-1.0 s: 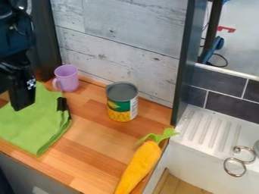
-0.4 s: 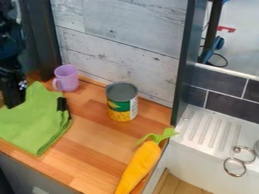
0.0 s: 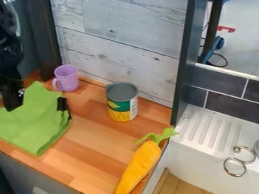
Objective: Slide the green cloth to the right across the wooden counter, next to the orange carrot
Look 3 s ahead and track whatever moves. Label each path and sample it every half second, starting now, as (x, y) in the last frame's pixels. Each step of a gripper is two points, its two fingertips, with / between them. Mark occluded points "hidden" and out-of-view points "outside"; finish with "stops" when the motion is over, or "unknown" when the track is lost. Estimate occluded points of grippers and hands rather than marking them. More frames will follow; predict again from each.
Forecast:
green cloth: (31, 119) (31, 119) (31, 119) (36, 125) (63, 140) (89, 150) (97, 152)
orange plush carrot: (140, 165) (140, 165) (140, 165) (140, 165) (140, 165) (143, 165) (148, 166)
black robot gripper: (0, 99)/(11, 110) (0, 107)/(15, 118) (0, 118)/(14, 129) (5, 136)/(21, 148) (32, 158)/(51, 173) (49, 160)/(70, 177) (40, 149)/(65, 168)

